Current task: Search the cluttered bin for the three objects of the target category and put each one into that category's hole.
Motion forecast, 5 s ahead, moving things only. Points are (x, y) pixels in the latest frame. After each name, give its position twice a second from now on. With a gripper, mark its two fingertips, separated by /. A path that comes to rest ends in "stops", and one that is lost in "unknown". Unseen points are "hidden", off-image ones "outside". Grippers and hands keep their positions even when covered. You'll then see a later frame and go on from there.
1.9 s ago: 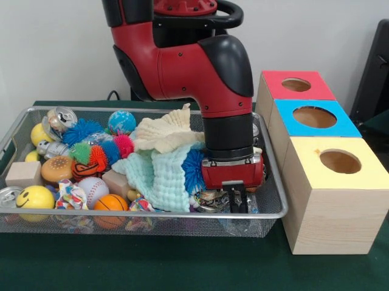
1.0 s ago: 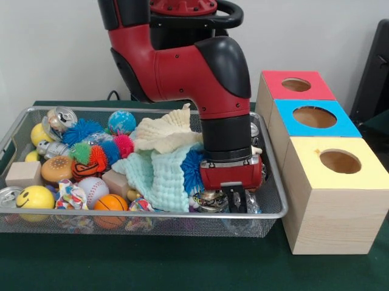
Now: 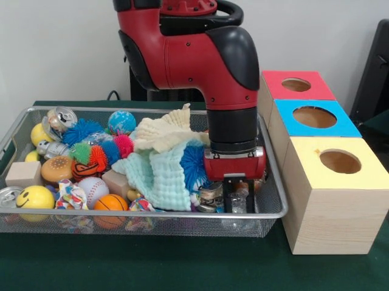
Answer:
crushed clear plastic bottle: (240, 213) (242, 212) (243, 211) (242, 213) (242, 215) (241, 216) (239, 217) (241, 216) (242, 213) (248, 207) (249, 207)
large blue spiky ball: (199, 168) (191, 164) (186, 164) (189, 168) (190, 171) (193, 173) (196, 175) (196, 174) (197, 170) (207, 176) (216, 190)
gripper: (241, 215)/(236, 215) (240, 212)/(217, 213) (230, 212)/(208, 213) (235, 221)/(212, 221) (235, 223)/(213, 224) (238, 225)/(215, 226) (246, 232)/(222, 232) (246, 232)/(223, 233) (248, 229)/(225, 228) (267, 207)/(243, 207) (273, 197)/(249, 197)

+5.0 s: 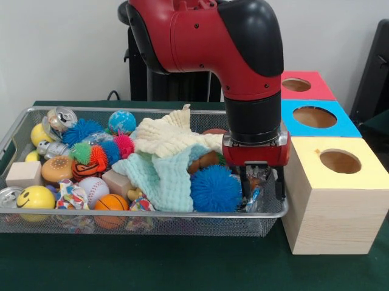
crushed clear plastic bottle: (249, 207) (249, 207) (249, 207) (250, 211) (249, 213) stops
large blue spiky ball: (216, 190) (216, 193) (217, 196) (216, 203) stops
gripper: (273, 197)/(249, 197) (273, 197)/(249, 197) (271, 203)/(247, 203) (259, 226)/(236, 225) (257, 230)/(234, 228) stops

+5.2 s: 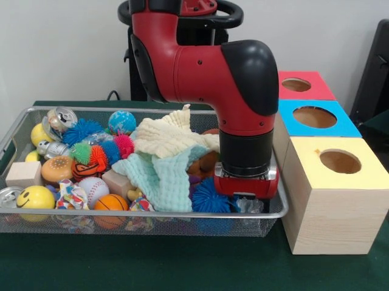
crushed clear plastic bottle: (249, 215) (252, 210) (253, 209) (254, 209) (255, 209) (257, 209) (259, 206) (265, 194) (272, 175) (274, 163) (276, 156)
large blue spiky ball: (215, 204) (217, 205) (218, 206) (219, 206) stops
gripper: (257, 229)/(234, 227) (263, 220)/(239, 218) (265, 214)/(241, 212) (264, 217)/(240, 214) (258, 219)/(246, 218) (256, 220)/(254, 219) (257, 219)/(255, 219) (264, 204)/(261, 204) (271, 187)/(268, 187) (271, 175)/(268, 175) (273, 168)/(270, 168)

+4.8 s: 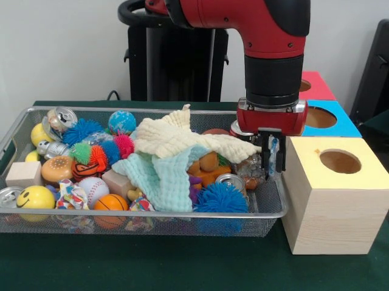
crushed clear plastic bottle: (274, 158) (278, 146) (283, 124) (306, 115) (331, 110) (337, 111) (338, 113) (336, 119) (340, 125) (345, 123) (339, 116)
gripper: (271, 170)/(268, 170) (280, 160)/(277, 160) (281, 139)/(278, 139) (297, 126)/(294, 126) (325, 122)/(322, 122) (333, 122)/(331, 122) (333, 123)/(331, 123) (332, 128)/(329, 128) (335, 137)/(332, 137) (341, 137)/(338, 137) (336, 128)/(334, 128)

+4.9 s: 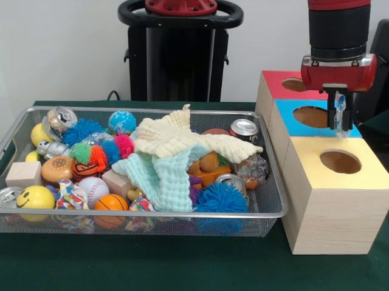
crushed clear plastic bottle: (341, 116) (333, 118) (331, 120) (334, 118) (331, 109) (329, 103) (329, 101) (329, 104) (321, 107) (323, 107) (326, 108)
gripper: (337, 130)/(335, 130) (330, 129)/(327, 128) (325, 131)/(323, 131) (328, 130)/(326, 130) (326, 120)/(324, 120) (323, 112)/(321, 112) (324, 111)/(322, 111) (326, 114)/(324, 114) (312, 117)/(310, 117) (318, 117)/(316, 117) (325, 117)/(322, 117)

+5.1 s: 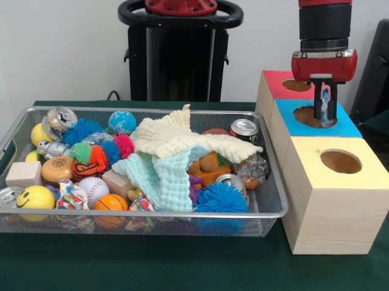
crushed clear plastic bottle: (326, 109) (315, 113) (317, 115) hidden hidden hidden hidden hidden hidden hidden hidden
gripper: (323, 118)/(321, 118) (312, 123)/(309, 123) (321, 127)/(299, 126) (325, 126)/(302, 125) (333, 111)/(310, 110) (345, 87)/(321, 87) (294, 103)/(272, 104) (253, 108)/(233, 108) (260, 109)/(240, 110) (229, 112)/(211, 113) (215, 114)/(198, 114)

